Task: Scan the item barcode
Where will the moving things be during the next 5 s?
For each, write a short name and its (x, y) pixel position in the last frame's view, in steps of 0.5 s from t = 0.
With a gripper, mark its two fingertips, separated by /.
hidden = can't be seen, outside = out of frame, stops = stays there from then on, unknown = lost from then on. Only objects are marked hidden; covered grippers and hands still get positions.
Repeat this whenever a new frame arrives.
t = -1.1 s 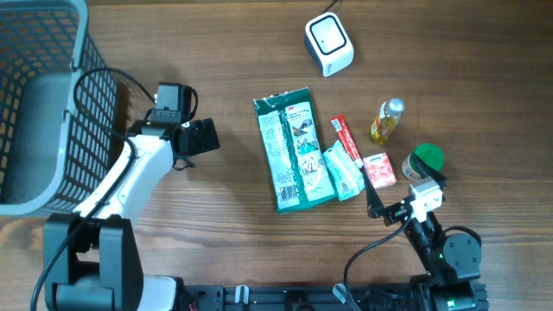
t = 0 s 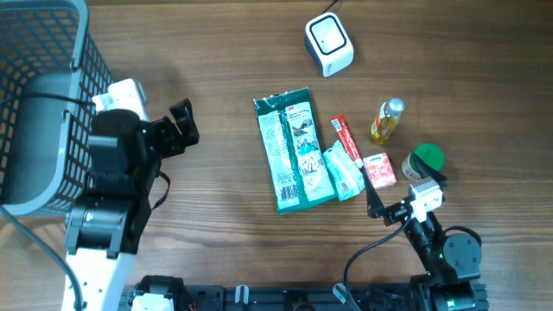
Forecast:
robot's left gripper: (137, 117)/(184, 104) (122, 151)/(172, 138) (104, 204)/(156, 193) (100, 180)/(151, 175) (116, 150)/(166, 157) (133, 153)/(177, 154) (145, 168)/(184, 161) stops

